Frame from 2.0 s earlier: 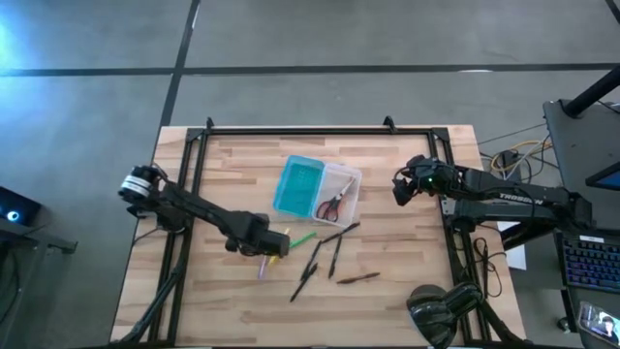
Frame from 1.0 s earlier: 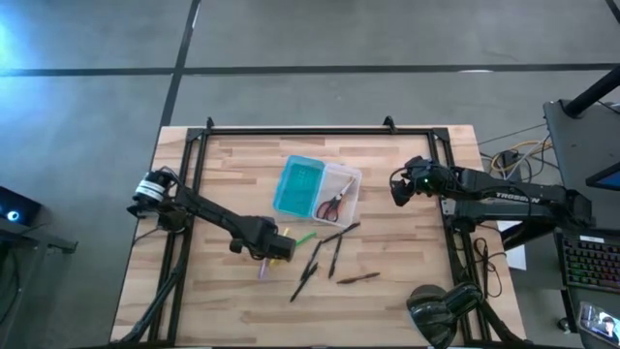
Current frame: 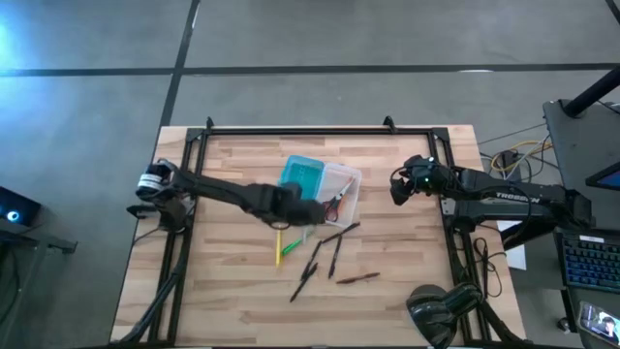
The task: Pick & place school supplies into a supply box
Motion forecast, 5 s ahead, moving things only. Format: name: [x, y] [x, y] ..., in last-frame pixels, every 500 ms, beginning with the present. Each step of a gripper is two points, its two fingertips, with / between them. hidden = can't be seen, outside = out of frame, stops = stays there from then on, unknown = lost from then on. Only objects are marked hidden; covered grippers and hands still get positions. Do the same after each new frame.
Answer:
light purple pen: [307, 224] [327, 197] [333, 199] stops
dark brown pen: [358, 278] [358, 278] [358, 278] [358, 278] [358, 278] [358, 278] [358, 278] [358, 278] hidden hidden [345, 188]
robot's left gripper: [308, 213]/[308, 213] [328, 183]/[328, 183] [344, 192]/[344, 192] [334, 187]/[337, 188] [335, 188]/[338, 190] [307, 206]/[310, 208] [282, 211]/[285, 213] [279, 211]/[281, 213] [279, 211]/[281, 213] [281, 210]/[284, 212] [283, 192]/[286, 192]
robot's right gripper: [391, 180]/[399, 174] [391, 180]/[399, 174] [391, 180]/[399, 175] [388, 189]/[395, 182] [385, 225]/[385, 215] [376, 250]/[376, 239] [365, 271]/[363, 259] [359, 278]/[358, 266] [359, 269]/[359, 268] [362, 228]/[362, 227] [339, 184]/[340, 183]

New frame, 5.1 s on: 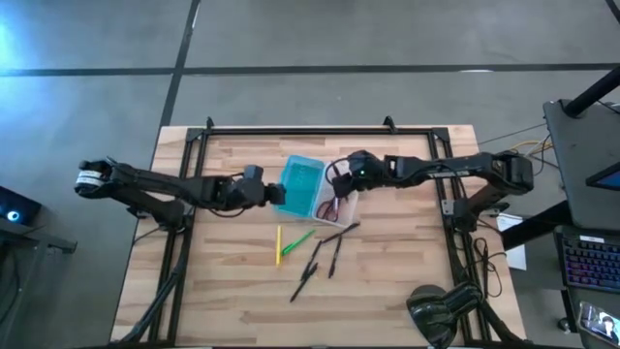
yellow pen: [279, 246] [279, 246] [279, 246] [279, 246] [279, 246] [279, 246] [279, 246] [279, 245] [315, 202] [325, 194] [325, 198]
robot's left gripper: [283, 189]/[286, 189] [282, 185]/[284, 185] [275, 225]/[279, 225] [281, 231]/[284, 230] [264, 233]/[268, 233] [280, 238]/[284, 237] [281, 243]/[289, 244] [280, 243]/[280, 243] [320, 195]/[320, 195] [334, 180]/[335, 180] [325, 183]/[329, 184]
robot's right gripper: [339, 184]/[340, 183] [338, 190]/[343, 188] [349, 181]/[357, 174] [352, 178]/[358, 169] [356, 175]/[362, 165] [358, 172]/[365, 163] [360, 174]/[367, 165] [361, 175]/[368, 165] [364, 160]/[372, 152] [375, 157]/[384, 149] [378, 163]/[387, 155]

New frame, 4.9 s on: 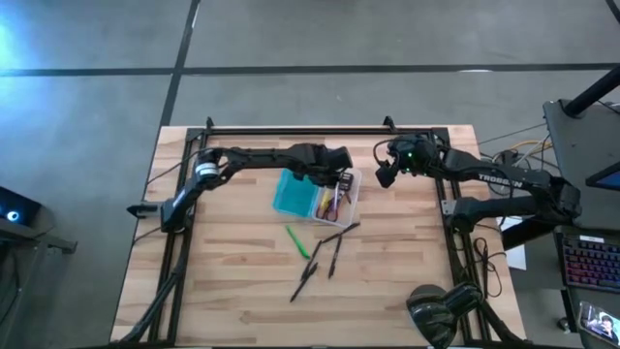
black pen: [340, 233] [340, 233] [340, 233] [340, 233] [340, 233] [342, 231] [352, 225] [339, 199] [334, 191] [333, 188] [332, 185]
robot's left gripper: [329, 182]/[332, 183] [320, 206]/[322, 212] [303, 243]/[301, 249] [292, 242]/[290, 248] [288, 232]/[287, 239] [288, 231]/[287, 238] [288, 230]/[287, 236] [293, 230]/[293, 237] [300, 224]/[299, 230] [301, 238]/[297, 244] [301, 239]/[298, 244]
robot's right gripper: [378, 162]/[387, 154] [377, 162]/[386, 154] [380, 167]/[387, 158] [379, 222]/[377, 210] [364, 233]/[361, 221] [355, 238]/[352, 229] [367, 227]/[367, 227] [351, 184]/[350, 183] [350, 190]/[347, 182] [364, 200]/[361, 185] [372, 201]/[371, 182]

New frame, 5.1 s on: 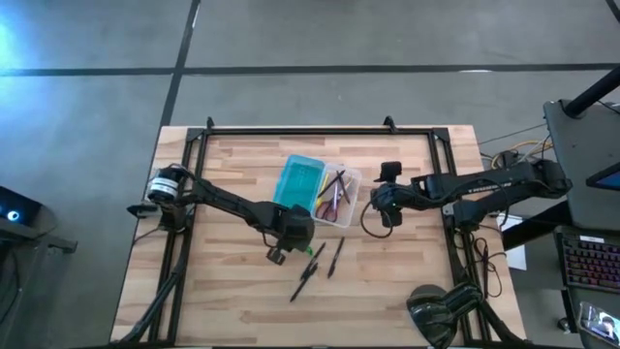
green pen: [297, 241] [309, 233] [330, 218] [347, 207] stops
black pen: [335, 257] [335, 257] [335, 257] [335, 257] [335, 257] [337, 249] [349, 207] [338, 187] stops
black pen: [313, 262] [313, 262] [313, 262] [313, 262] [313, 262] [313, 262] [313, 262] [313, 262] [313, 262] [300, 255] [322, 205]
robot's left gripper: [300, 240]/[298, 243] [325, 210]/[325, 210] [334, 202]/[338, 203] [299, 212]/[303, 216] [282, 221]/[286, 225] [285, 220]/[288, 224] [292, 226]/[296, 230] [315, 237]/[318, 241] [321, 246]/[325, 251] [307, 248]/[307, 249] [328, 193]/[329, 194]
robot's right gripper: [375, 200]/[375, 182] [377, 191]/[384, 179] [376, 202]/[380, 189] [355, 237]/[349, 224] [342, 255]/[334, 243] [345, 253]/[343, 251] [351, 216]/[351, 216] [349, 189]/[346, 182] [362, 191]/[360, 176] [376, 187]/[376, 172] [372, 181]/[375, 167]

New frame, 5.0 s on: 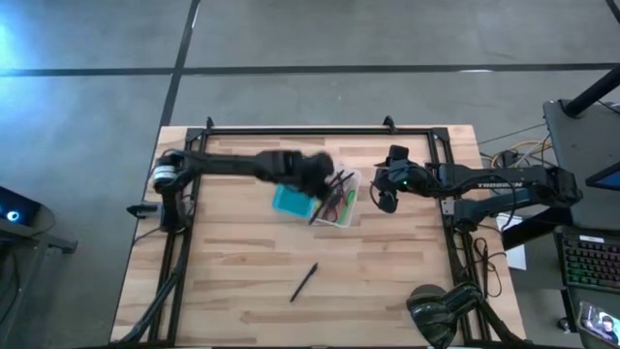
black pen: [304, 282] [304, 282] [304, 282] [304, 282] [302, 284] [305, 277] [321, 235] [332, 200] stops
robot's left gripper: [328, 193]/[329, 194] [339, 181]/[344, 182] [311, 224]/[314, 229] [303, 261]/[307, 265] [309, 271]/[314, 275] [308, 273]/[309, 273] [335, 219]/[335, 219] [338, 177]/[339, 177] [319, 171]/[323, 172] [272, 168]/[276, 169] [266, 183]/[266, 183]
robot's right gripper: [372, 181]/[375, 167] [373, 181]/[377, 167] [370, 201]/[370, 186] [358, 206]/[359, 192] [362, 204]/[362, 190] [368, 199]/[369, 185] [377, 188]/[381, 174] [383, 186]/[387, 173] [380, 190]/[384, 177] [371, 188]/[378, 178] [371, 184]/[379, 178]

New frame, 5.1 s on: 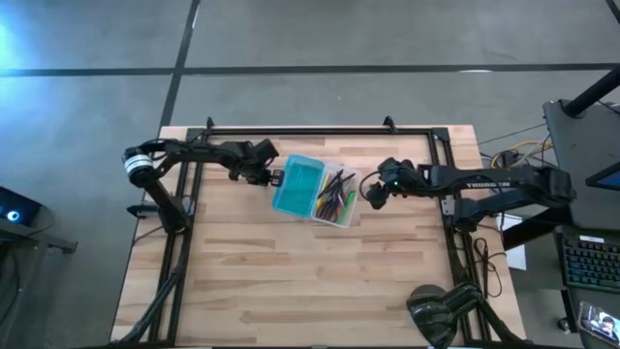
yellow pen: [323, 193] [324, 193] [329, 194] [333, 193] [331, 192] [329, 191] [330, 190] [338, 188] [337, 188] [334, 188] hidden
clear supply box with teal lid: [317, 191] [318, 191] [323, 190] [330, 187] [328, 187] [325, 187] [325, 187] [331, 187] [333, 186] [338, 190] [340, 192]
robot's left gripper: [268, 184]/[268, 184] [279, 178]/[279, 178] [292, 169]/[292, 169] [313, 153]/[313, 153] [307, 161]/[307, 161] [275, 172]/[275, 172] [286, 180]/[286, 180] [298, 177]/[298, 177] [308, 169]/[308, 169] [322, 174]/[322, 174] [325, 179]/[325, 179]
robot's right gripper: [371, 186]/[379, 179] [369, 196]/[376, 189] [368, 203]/[375, 197] [368, 204]/[375, 197] [367, 199]/[374, 192] [369, 200]/[376, 193] [369, 199]/[376, 192] [371, 198]/[378, 192] [371, 199]/[378, 191] [363, 195]/[370, 188] [376, 189]/[384, 182]

